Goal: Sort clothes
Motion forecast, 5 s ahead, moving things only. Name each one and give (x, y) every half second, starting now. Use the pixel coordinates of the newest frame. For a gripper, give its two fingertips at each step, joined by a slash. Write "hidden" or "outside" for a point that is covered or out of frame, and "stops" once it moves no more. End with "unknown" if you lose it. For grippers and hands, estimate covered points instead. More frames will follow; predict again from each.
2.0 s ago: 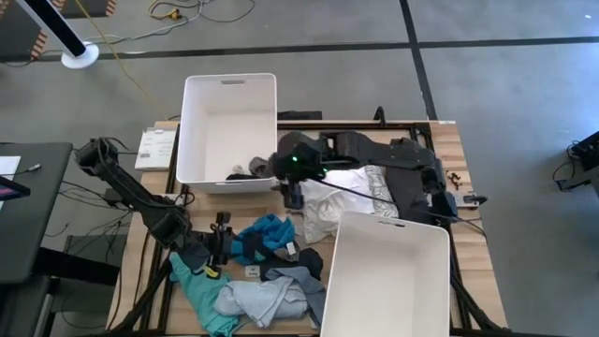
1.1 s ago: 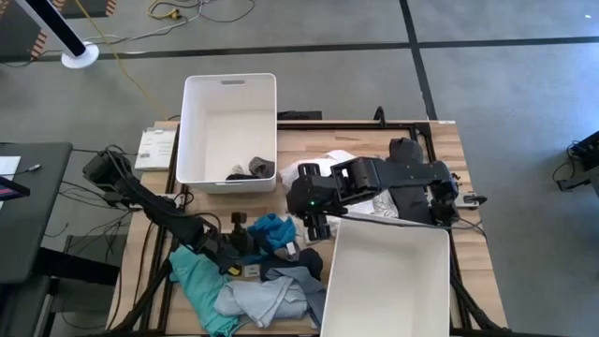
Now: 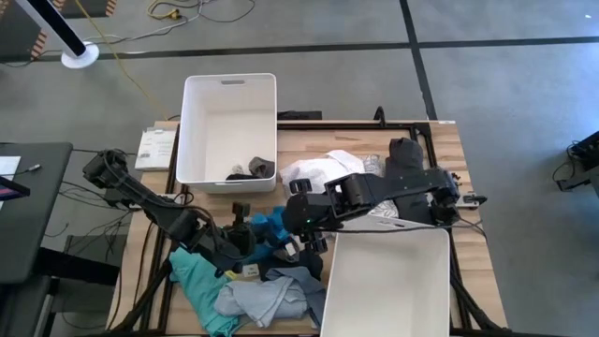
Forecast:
black sock: (266, 242) (264, 244) (262, 246) (259, 250) (256, 255) (255, 256) (255, 256) (255, 256) (255, 252) (253, 246) (251, 240)
robot's left gripper: (262, 234)/(262, 234) (257, 240)/(256, 241) (258, 241)/(257, 247) (258, 243)/(258, 247) (258, 247)/(257, 255) (255, 238)/(253, 251) (252, 244)/(251, 254) (250, 253)/(250, 253) (252, 246)/(252, 246) (247, 234)/(247, 234) (248, 230)/(248, 230)
robot's right gripper: (291, 231)/(287, 213) (290, 235)/(286, 217) (290, 235)/(287, 217) (289, 235)/(286, 217) (288, 235)/(285, 217) (288, 235)/(285, 217) (288, 236)/(285, 217) (288, 237)/(285, 219) (280, 242)/(276, 224) (267, 236)/(264, 218) (260, 243)/(256, 226)

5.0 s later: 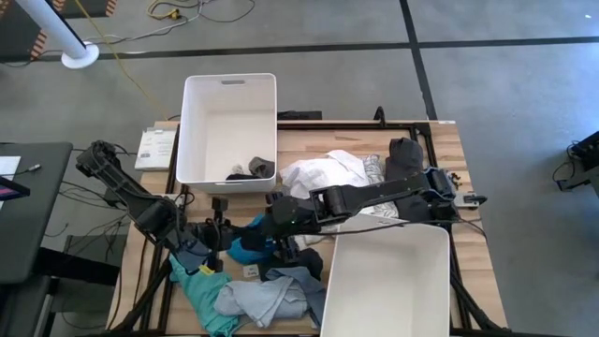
black sock: (251, 240) (251, 235) (250, 213) (244, 165) (244, 135) (250, 124) (256, 113) (263, 146) stops
robot's left gripper: (248, 230)/(248, 230) (249, 230)/(249, 231) (240, 223)/(240, 235) (237, 228)/(237, 239) (243, 236)/(244, 246) (245, 239)/(245, 249) (245, 239)/(245, 249) (246, 244)/(245, 254) (248, 268)/(244, 279) (250, 288)/(242, 305) (255, 296)/(246, 315)
robot's right gripper: (260, 243)/(256, 226) (256, 233)/(256, 232) (254, 212)/(254, 212) (249, 156)/(249, 156) (252, 108)/(252, 108) (252, 108)/(252, 107) (256, 109)/(260, 103) (250, 117)/(258, 105) (252, 159)/(254, 142) (280, 225)/(276, 206) (301, 266)/(294, 246)

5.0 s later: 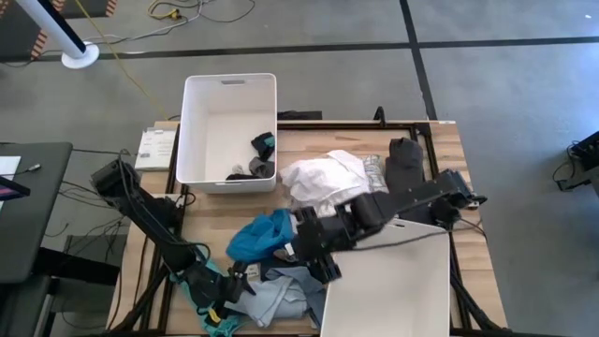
light blue garment: (264, 300) (268, 299) (269, 298) (268, 298) (268, 297) (267, 290) (265, 289) (264, 290) (263, 291) (267, 269) (271, 246)
robot's left gripper: (255, 296)/(246, 315) (258, 294)/(250, 313) (253, 295)/(252, 299) (255, 297)/(254, 300) (257, 295)/(256, 298) (263, 288)/(262, 291) (262, 283)/(261, 286) (268, 284)/(267, 287) (268, 272)/(264, 288) (234, 266)/(231, 288) (225, 262)/(224, 282)
robot's right gripper: (301, 266)/(294, 246) (306, 292)/(299, 270) (293, 309)/(284, 288) (274, 319)/(265, 300) (274, 313)/(267, 294) (273, 306)/(266, 287) (267, 308)/(262, 288) (263, 301)/(262, 293) (265, 302)/(264, 297) (262, 287)/(260, 282) (266, 231)/(266, 229)

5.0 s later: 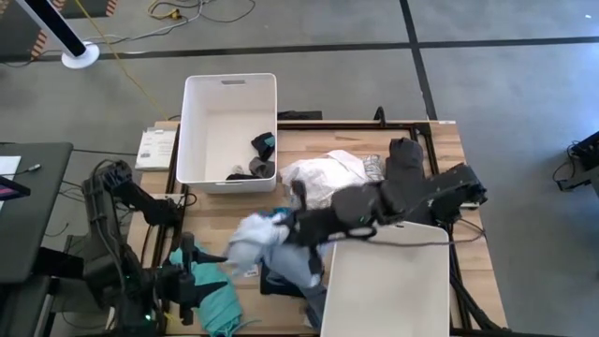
light blue garment: (271, 246) (257, 178) (242, 110) (237, 97) (236, 104) (241, 112) (238, 129) stops
robot's left gripper: (225, 262)/(224, 282) (227, 262)/(227, 281) (233, 254)/(235, 271) (242, 257)/(243, 274) stops
robot's right gripper: (266, 231)/(266, 229) (266, 151)/(266, 149) (252, 96)/(253, 94) (243, 68)/(244, 67) (237, 83)/(237, 82) (240, 92)/(241, 90) (237, 99)/(244, 92) (234, 97)/(241, 88) (239, 133)/(240, 118) (285, 178)/(283, 160) (313, 214)/(310, 196)

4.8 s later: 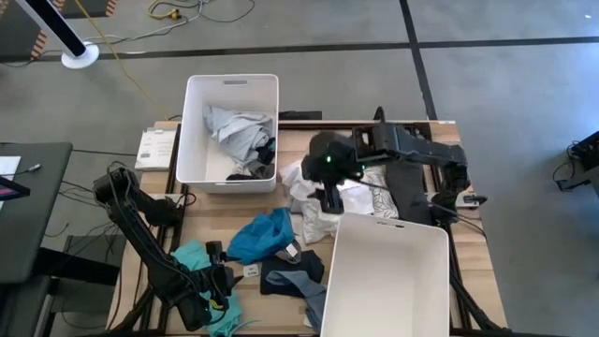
bright blue cloth: (261, 237) (261, 237) (261, 237) (261, 237) (263, 235) (266, 233) (269, 232) (271, 232) (268, 226) (262, 210) (251, 184)
robot's left gripper: (242, 260)/(243, 276) (248, 258)/(248, 274) (254, 262)/(254, 278) (254, 256)/(254, 272) (245, 249)/(246, 265) (253, 245)/(254, 263) (253, 245)/(254, 253) (254, 253)/(254, 254) (256, 249)/(256, 251) (251, 227)/(251, 229) (236, 186)/(237, 188)
robot's right gripper: (307, 200)/(306, 182) (314, 233)/(310, 214) (317, 261)/(311, 243) (324, 278)/(316, 260) (326, 283)/(319, 264) (325, 281)/(317, 262) (322, 280)/(315, 261) (320, 281)/(313, 262) (321, 282)/(314, 263) (321, 285)/(314, 265) (328, 298)/(321, 278)

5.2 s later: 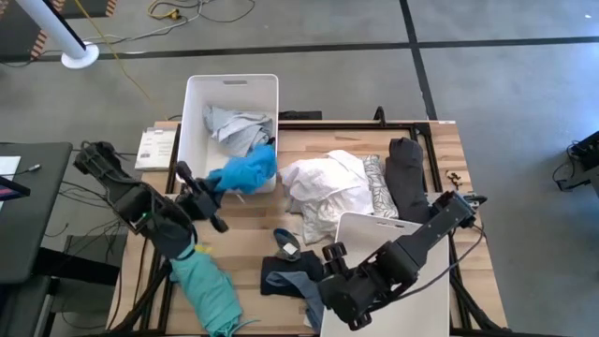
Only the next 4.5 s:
bright blue cloth: (245, 171) (221, 148) (223, 154) (228, 158) (222, 155) (217, 157) (217, 164) (217, 169) (226, 172) (226, 172)
robot's left gripper: (232, 172)/(233, 174) (208, 148)/(209, 150) (208, 153)/(209, 155) (214, 153)/(215, 155) (203, 149)/(204, 151) (201, 152)/(202, 154) (199, 152)/(203, 159) (196, 155)/(201, 165) (208, 168)/(211, 179) (233, 209)/(232, 221)
robot's right gripper: (330, 301)/(323, 280) (333, 307)/(327, 286) (332, 305)/(326, 284) (311, 273)/(308, 253) (298, 248)/(297, 229) (301, 255)/(299, 236) (304, 265)/(302, 245) (306, 269)/(304, 249) (310, 272)/(308, 252) (314, 276)/(311, 256)

